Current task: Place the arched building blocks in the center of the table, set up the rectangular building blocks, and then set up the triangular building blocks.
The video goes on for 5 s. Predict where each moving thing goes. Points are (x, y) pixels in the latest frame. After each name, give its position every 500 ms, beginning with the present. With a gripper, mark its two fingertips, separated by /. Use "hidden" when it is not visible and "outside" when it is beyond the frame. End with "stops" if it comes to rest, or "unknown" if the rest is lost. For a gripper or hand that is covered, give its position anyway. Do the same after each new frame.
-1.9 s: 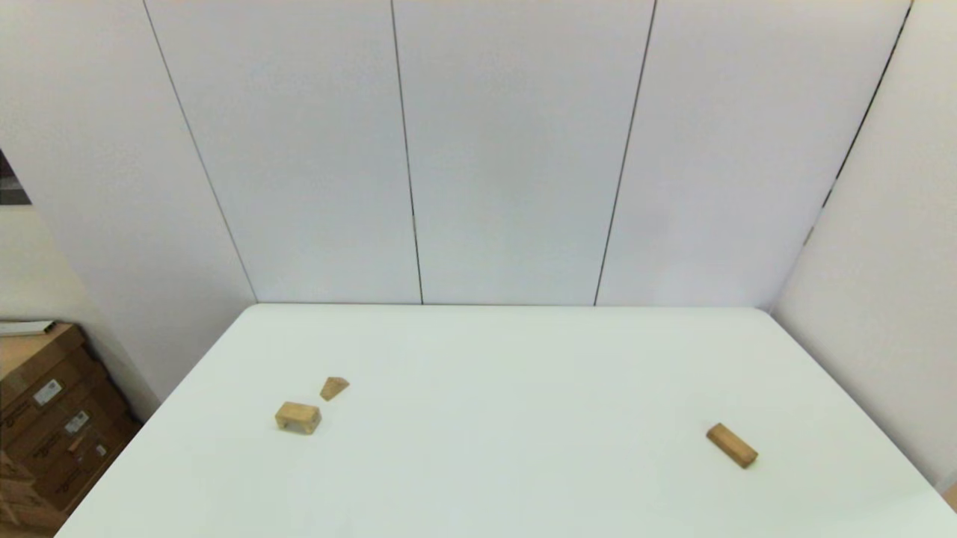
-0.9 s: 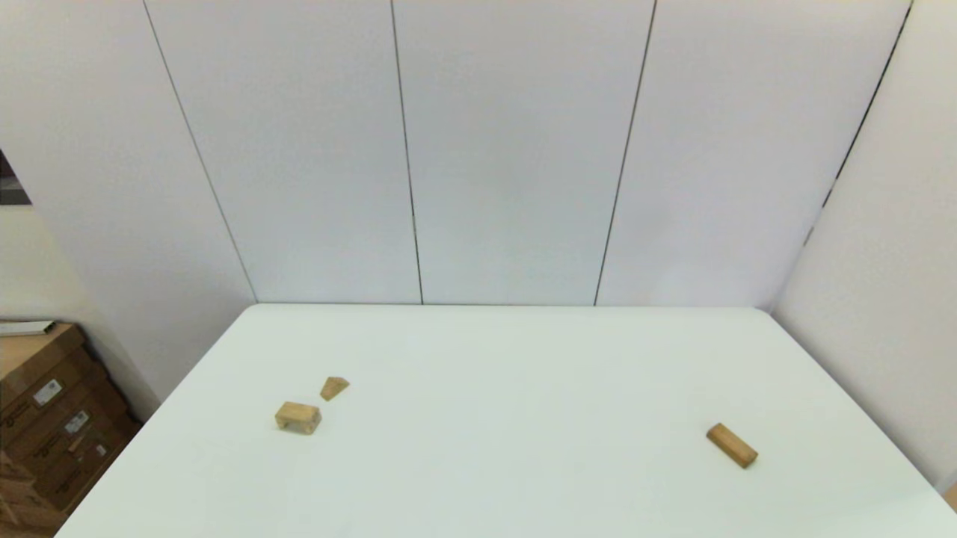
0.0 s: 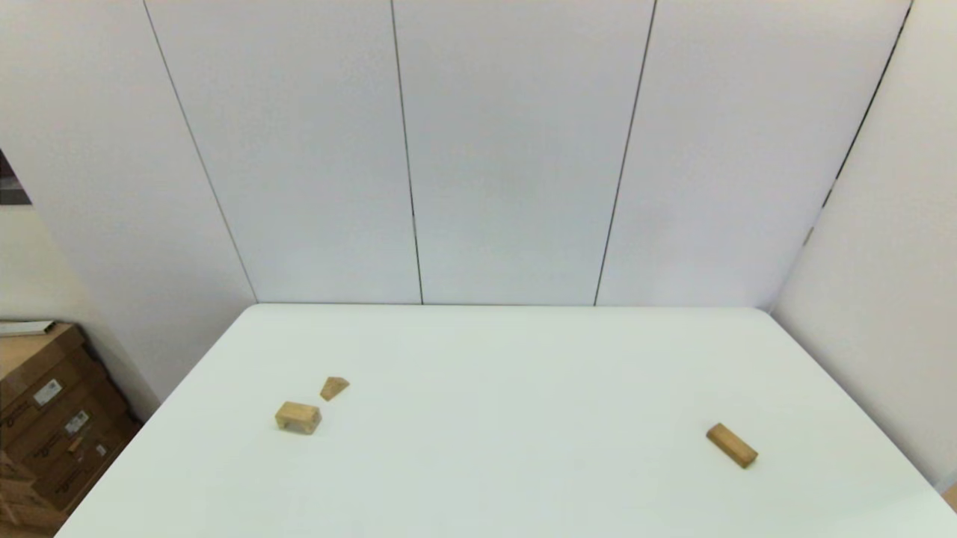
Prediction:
left gripper: outside (37, 536)/(148, 435) (118, 472)/(235, 404) (201, 457)/(283, 400) (237, 448)/(304, 395) (256, 442)/(317, 392) (261, 442)/(319, 393) (260, 443)/(317, 396) (266, 440)/(321, 396) (269, 439)/(317, 400) (276, 433)/(311, 406)

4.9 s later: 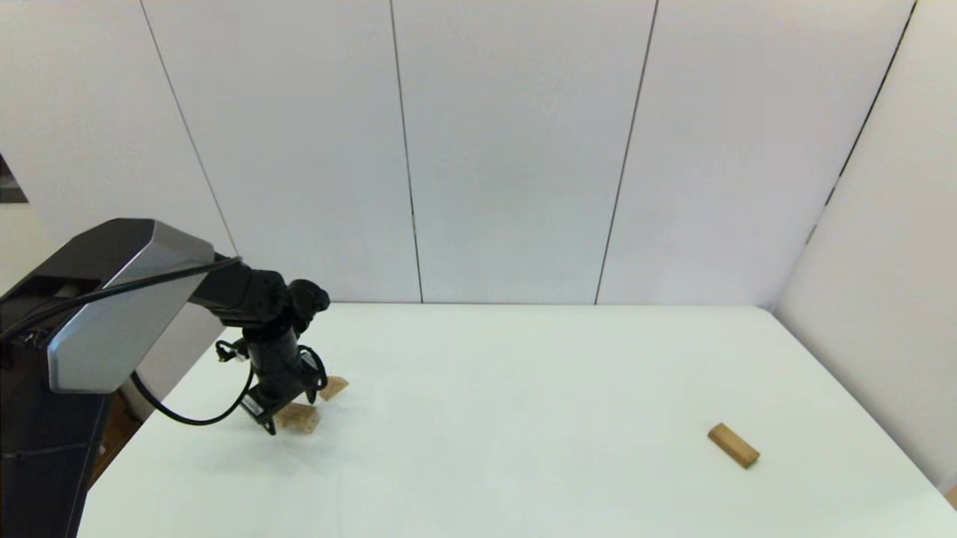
arched wooden block: (298, 418) (298, 423) (321, 395) (405, 406) (467, 433) (491, 459) (506, 480) (508, 492) (509, 503) (511, 511) (514, 517)
left gripper: (274, 435)/(313, 403) (283, 429)/(305, 412) (306, 400)/(331, 386) (395, 404)/(415, 406) (461, 426)/(476, 440) (488, 452)/(496, 468) (505, 472)/(509, 491) (506, 484)/(510, 504) (508, 496)/(511, 516) (510, 504)/(513, 524) (512, 508)/(515, 529)

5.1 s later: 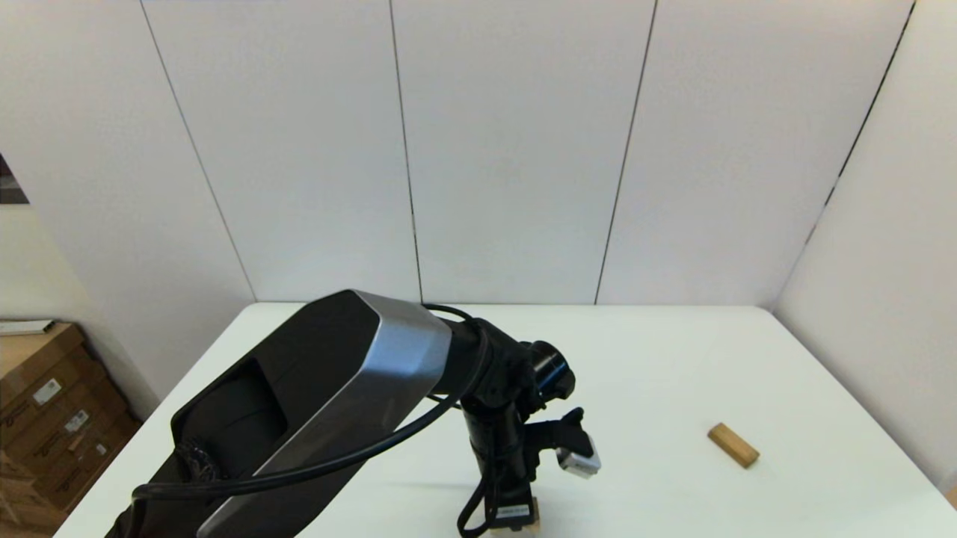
left gripper: (513, 510)/(516, 531) (516, 502)/(522, 533) (520, 494)/(527, 536) (517, 480)/(527, 533) (425, 381)/(453, 452) (333, 281)/(379, 372) outside outside outside outside outside

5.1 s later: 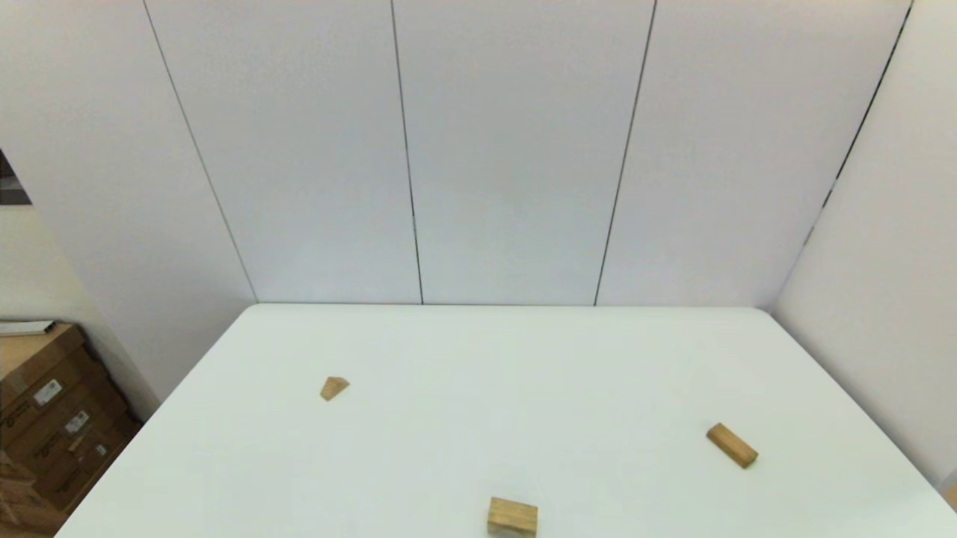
right gripper: outside outside outside (815, 504)/(884, 492) (757, 477)/(814, 442) (722, 458)/(770, 416) (713, 447)/(757, 405) (710, 454)/(752, 413) (712, 457)/(750, 422) (726, 453)/(745, 437) (719, 445)/(735, 429)

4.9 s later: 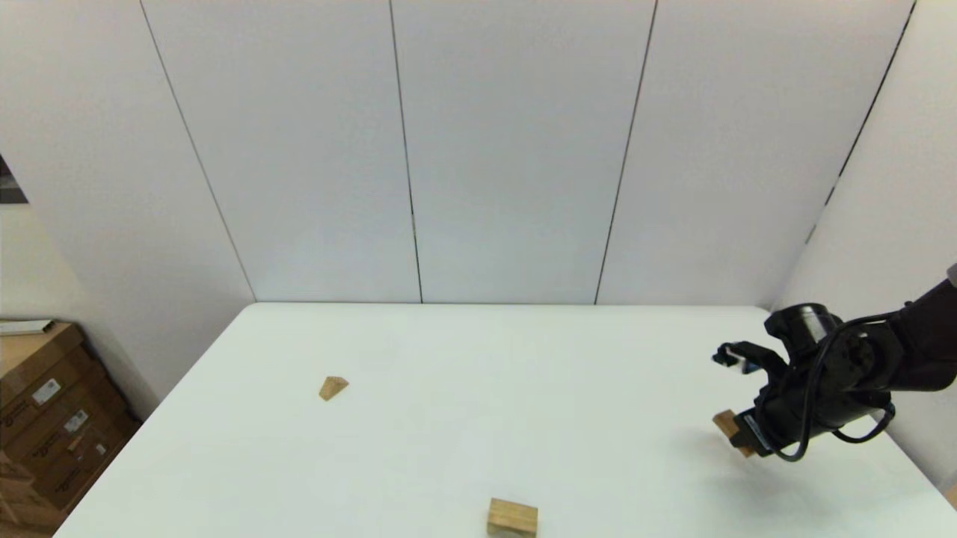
rectangular wooden block: (736, 433) (654, 450) (588, 502) (536, 511) (520, 520) (517, 515) (517, 501) (517, 503) stops
right gripper: (730, 442)/(746, 427) (650, 466)/(663, 439) (585, 523)/(594, 484) (534, 531)/(543, 494) (521, 537)/(530, 505) (519, 533)/(526, 501) (517, 520)/(525, 487) (516, 522)/(524, 489) stops

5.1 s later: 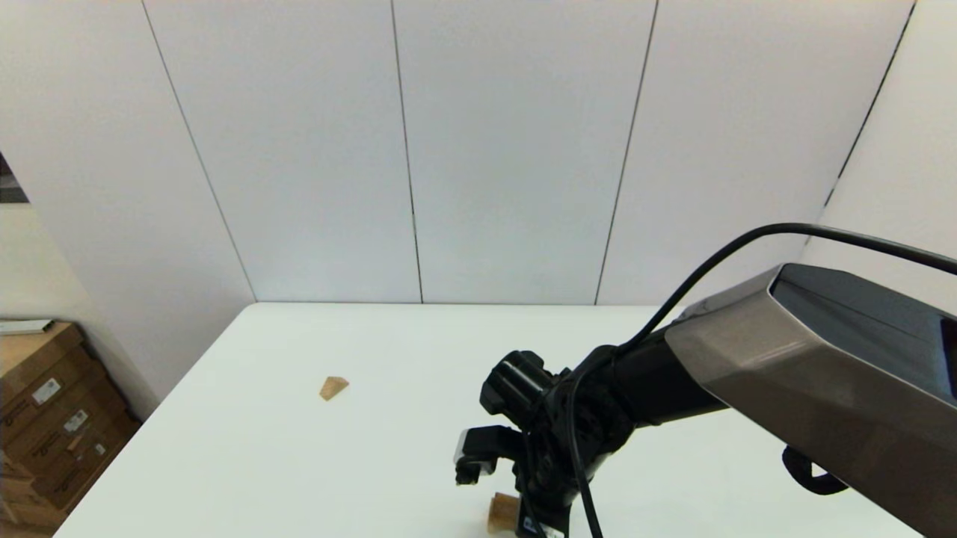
right gripper: (516, 529)/(523, 496) (511, 526)/(519, 494) (512, 526)/(519, 494) (514, 528)/(520, 495) (514, 528)/(520, 495) (510, 537)/(519, 482) (493, 481)/(519, 424) (583, 407)/(622, 343) (798, 469)/(871, 395) outside outside

